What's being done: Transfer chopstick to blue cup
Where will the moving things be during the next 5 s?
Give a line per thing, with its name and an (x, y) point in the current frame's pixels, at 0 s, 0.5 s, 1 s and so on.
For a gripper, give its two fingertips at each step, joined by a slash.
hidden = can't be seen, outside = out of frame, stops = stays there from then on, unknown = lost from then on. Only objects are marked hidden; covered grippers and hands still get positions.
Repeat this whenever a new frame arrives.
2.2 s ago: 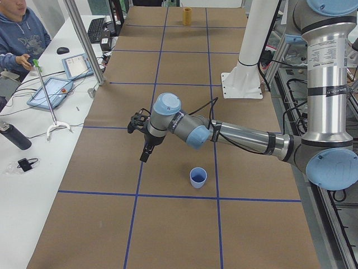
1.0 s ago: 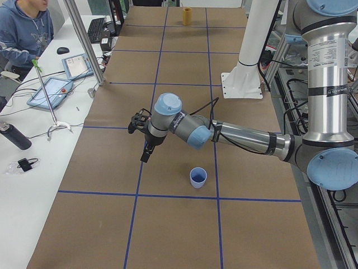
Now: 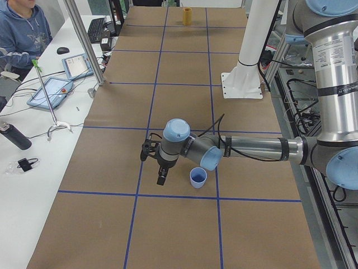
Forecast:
blue cup: (198, 178) (198, 178) (198, 178) (198, 178) (198, 178) hidden hidden hidden (168, 73) (169, 74) (171, 76)
robot's left gripper: (160, 183)/(165, 165) (179, 189)/(182, 171) (188, 192)/(191, 174) (193, 192)/(195, 176) (195, 187)/(196, 180) (189, 157)/(189, 157) (172, 116)/(172, 115) (169, 85)/(169, 84) (170, 76)/(169, 75) (171, 75)/(171, 75) (173, 76)/(173, 76)

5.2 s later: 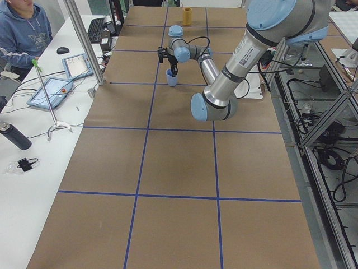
pink chopstick: hidden hidden hidden hidden hidden hidden hidden (180, 7) (177, 18) (173, 34) (169, 46)
robot's left gripper: (174, 76)/(173, 73) (176, 76)/(174, 66) (176, 77)/(174, 67) (176, 78)/(174, 68) (177, 78)/(174, 68) (177, 78)/(174, 69) (177, 79)/(174, 69) (177, 80)/(175, 70) (170, 88)/(169, 77) (165, 99)/(166, 87) (165, 101)/(166, 90)
robot's right gripper: (176, 5)/(176, 1) (178, 8)/(178, 4) (179, 9)/(178, 4) (180, 7)/(180, 2) (183, 6)/(183, 5) (182, 4)/(182, 3) outside outside (169, 1)/(169, 1) (170, 24)/(170, 24) (167, 34)/(168, 33)

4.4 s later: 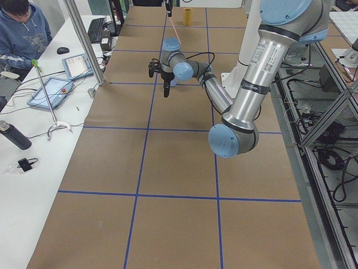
pink chopstick: (175, 30) (171, 43) (167, 49) (163, 53) (161, 55) (160, 57) (162, 61) (164, 66) stops
robot's left gripper: (166, 97)/(167, 85) (165, 101)/(166, 90) (165, 101)/(166, 90) (165, 102)/(166, 90) (165, 102)/(166, 90) (165, 102)/(166, 90) (164, 109)/(166, 97) (160, 131)/(165, 118) (155, 155)/(164, 140) stops
robot's right gripper: (170, 17)/(170, 17) (168, 33)/(168, 33) (165, 36)/(166, 35) (164, 41)/(165, 40) (165, 49)/(166, 48) (162, 38)/(167, 35) (168, 23)/(169, 19) (173, 11)/(172, 6) (175, 8)/(174, 3) stops

